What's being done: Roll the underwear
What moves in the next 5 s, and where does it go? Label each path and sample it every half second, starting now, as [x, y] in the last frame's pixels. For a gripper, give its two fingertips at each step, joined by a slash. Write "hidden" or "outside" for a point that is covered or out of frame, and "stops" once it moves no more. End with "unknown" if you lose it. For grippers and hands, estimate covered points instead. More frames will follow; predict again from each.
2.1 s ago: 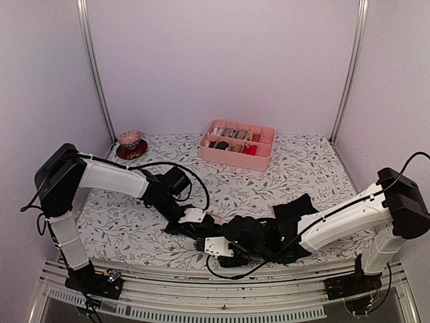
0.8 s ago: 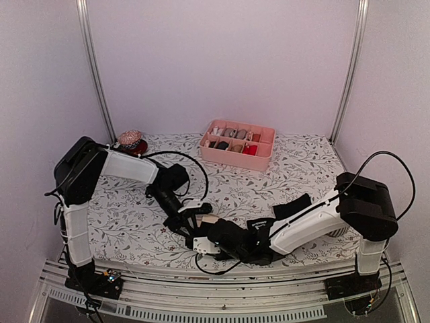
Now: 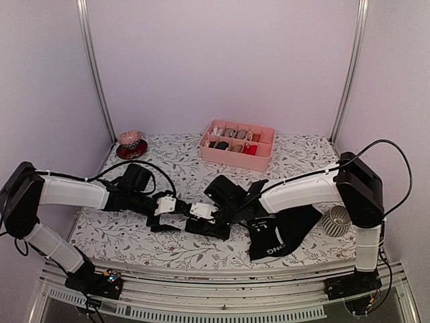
black underwear with beige waistband: [208, 229] [201, 232] [201, 235] [202, 236] [204, 236] [207, 236] [207, 235] [208, 235] [209, 233] [221, 205] [246, 154]
robot's left gripper: [183, 207]/[179, 230] [186, 226]/[182, 244] [192, 224]/[189, 241] [196, 230]/[194, 238] [198, 231]/[197, 234] [200, 231]/[199, 234] [200, 231]/[199, 234] [201, 231]/[200, 234] [201, 223]/[196, 240] [189, 197]/[189, 227] [186, 187]/[191, 215]
robot's right gripper: [205, 232]/[206, 230] [205, 234]/[206, 233] [205, 237]/[206, 236] [205, 237]/[206, 236] [202, 236]/[211, 227] [205, 223]/[218, 209] [207, 234]/[219, 222] [208, 233]/[213, 228] [211, 229]/[211, 228] [224, 204]/[225, 203] [250, 151]/[252, 150]

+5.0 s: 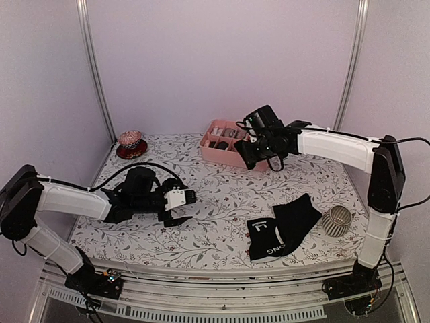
black underwear with beige waistband: [246, 154] [246, 143] [244, 147] [242, 157] [243, 171] [253, 157] [264, 154] [268, 159] [268, 163] stops
pink divided organizer box: [237, 145] [237, 145] [236, 148] [234, 155] [233, 166] [236, 168] [237, 169] [237, 169] [238, 169] [239, 170] [241, 171]
robot's left gripper: [187, 188]/[191, 217] [186, 186]/[191, 214] [185, 186]/[191, 213] [184, 185]/[191, 213] [182, 183]/[189, 210] [180, 180]/[188, 206] stops
robot's right gripper: [249, 153]/[251, 153] [253, 138]/[255, 138] [249, 147]/[251, 147] [239, 161]/[241, 161] [246, 175]/[248, 174] [254, 151]/[256, 151] [270, 153]/[273, 154] [273, 158]/[275, 158] [272, 166]/[274, 167] [269, 162]/[277, 164] [268, 158]/[280, 162]

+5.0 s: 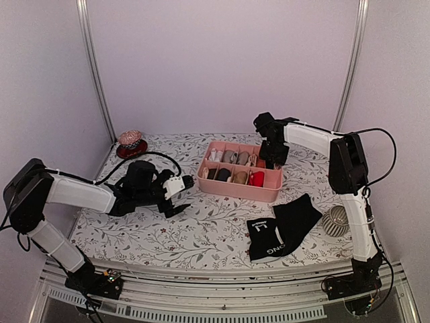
black underwear with beige waistband: [270, 164] [270, 164] [270, 164] hidden hidden hidden hidden hidden [266, 135] stops
pink divided organizer box: [241, 171] [241, 171] [241, 171] [241, 171] [241, 169] [244, 163] [245, 153] [245, 146] stops
robot's right gripper: [268, 158]/[280, 162] [270, 160]/[276, 161] [268, 159]/[279, 161] [251, 164]/[278, 161] [246, 192]/[271, 181] [243, 185]/[266, 174] [254, 161]/[276, 153] [238, 158]/[259, 149] [245, 168]/[270, 157] [265, 206]/[291, 199] [258, 208]/[280, 207]

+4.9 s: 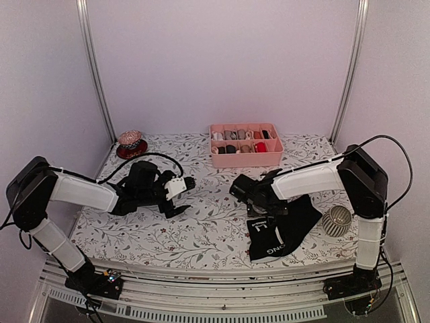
black underwear with white lettering: [283, 228] [283, 228] [283, 228] [283, 228] [283, 228] [283, 228] [283, 228] [282, 228] [281, 228] [280, 227] [246, 204]
robot's right gripper: [258, 208]/[282, 207] [263, 211]/[284, 211] [270, 213]/[289, 213] [276, 208]/[294, 209] [274, 207]/[294, 207] [267, 207]/[288, 208] [271, 202]/[290, 206] [273, 203]/[284, 205] [277, 208]/[282, 209] [275, 208]/[275, 208] [236, 153]/[237, 153]

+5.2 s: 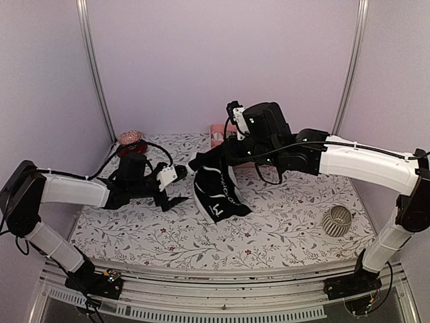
black underwear with white lettering: [217, 187] [220, 199] [223, 209] stops
robot's left gripper: [177, 173]/[187, 198] [186, 185]/[188, 214] [191, 177]/[193, 205] [204, 187]/[204, 211] [211, 187]/[210, 206] [216, 192]/[214, 206] [217, 190]/[215, 205] [217, 190]/[216, 201] [216, 195]/[216, 196] [210, 179]/[210, 179] [206, 194]/[206, 194]
robot's right gripper: [224, 145]/[224, 145] [225, 160]/[225, 160] [229, 177]/[229, 177] [232, 183]/[233, 182] [232, 185]/[232, 185] [234, 188]/[234, 188] [233, 190]/[233, 189] [233, 192]/[233, 192] [233, 192]/[233, 192] [228, 199]/[245, 186] [212, 230]/[237, 213]

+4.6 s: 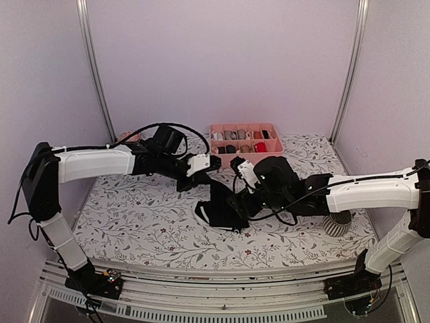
black underwear with white lettering: [221, 209] [222, 209] [221, 207] [219, 206] [217, 205] [216, 204] [209, 202] [191, 199] [190, 202] [190, 204] [199, 204]
robot's left gripper: [210, 182]/[210, 182] [206, 195]/[206, 195] [207, 184]/[207, 184] [202, 177]/[202, 177] [200, 182]/[200, 182] [200, 182]/[200, 182] [189, 163]/[189, 163] [174, 154]/[174, 154] [182, 161]/[182, 161] stops
robot's right gripper: [227, 201]/[245, 188] [208, 230]/[234, 213] [204, 213]/[233, 208] [220, 226]/[246, 220] [223, 215]/[245, 207] [209, 223]/[228, 213] [206, 228]/[233, 212] [178, 235]/[202, 211] [160, 213]/[189, 195] [162, 198]/[192, 190] [187, 203]/[195, 199]

